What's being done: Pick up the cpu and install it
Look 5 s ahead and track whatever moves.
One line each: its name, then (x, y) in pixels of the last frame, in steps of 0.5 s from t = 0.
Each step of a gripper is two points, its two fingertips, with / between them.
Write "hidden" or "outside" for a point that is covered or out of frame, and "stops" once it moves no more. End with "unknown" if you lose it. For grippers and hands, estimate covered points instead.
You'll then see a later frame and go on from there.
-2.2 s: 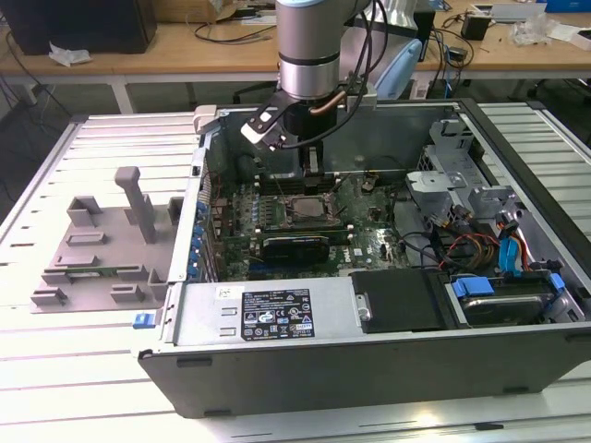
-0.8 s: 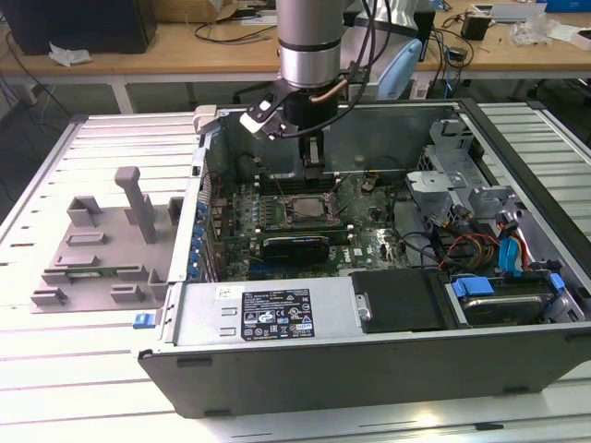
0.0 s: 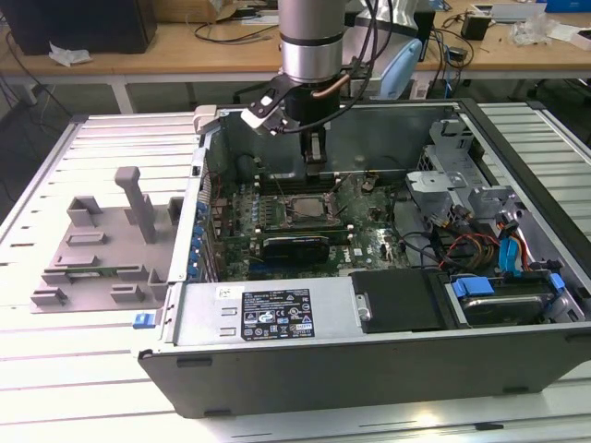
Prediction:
gripper: (314, 184)/(314, 184) (318, 184)/(318, 184) (318, 177)/(318, 177) (319, 174)/(319, 173) (324, 173)/(324, 173) (343, 173)/(343, 173) (365, 173)/(365, 172) (371, 179)/(371, 179) (371, 185)/(371, 185) (370, 189)/(370, 189) (360, 190)/(360, 190)

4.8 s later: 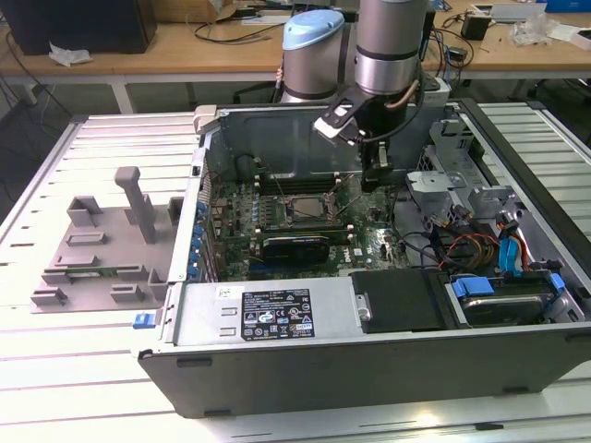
metal CPU socket load plate: (344, 194) (336, 192) (319, 200) (307, 207) stops
gripper: (367, 190)/(367, 190) (354, 189)/(354, 189) (338, 188)/(338, 188) (320, 189)/(320, 189) (318, 189)/(318, 189) (315, 191)/(315, 191) (314, 198)/(314, 198) stops

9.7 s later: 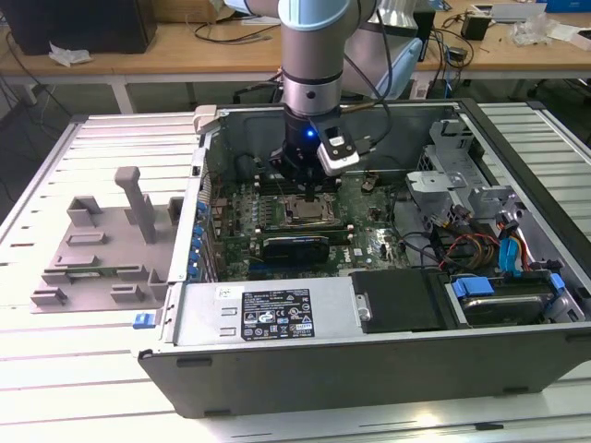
gripper: (311, 200)/(310, 200) (310, 201)/(310, 201) (309, 203)/(309, 203) (307, 206)/(307, 206) (300, 208)/(300, 208) (294, 210)/(293, 210) (292, 211)/(292, 211) (292, 210)/(292, 210) (292, 209)/(292, 209) (295, 208)/(295, 208) (296, 205)/(295, 205)

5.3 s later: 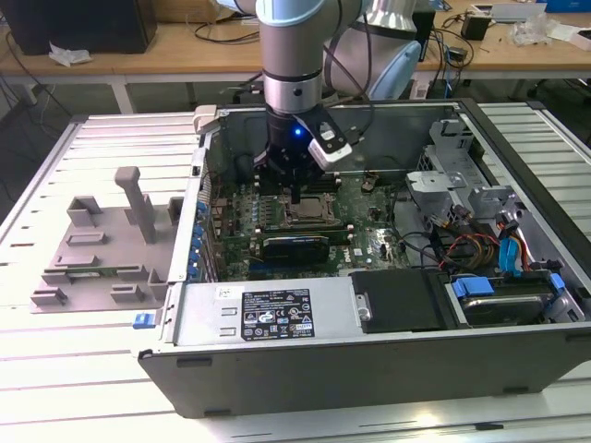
gripper: (296, 201)/(295, 201) (297, 199)/(297, 199) (305, 199)/(305, 199) (306, 199)/(306, 199) (310, 199)/(310, 199) (311, 191)/(310, 192) (311, 190)/(311, 190) (311, 190)/(311, 190) (311, 190)/(311, 190) (311, 189)/(311, 189) (312, 183)/(311, 183)

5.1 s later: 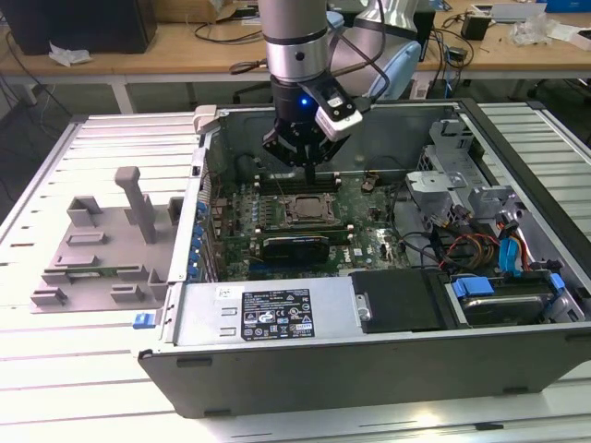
gripper: (312, 183)/(311, 183) (303, 184)/(302, 184) (295, 178)/(295, 178) (275, 179)/(275, 180) (268, 179)/(268, 179) stops

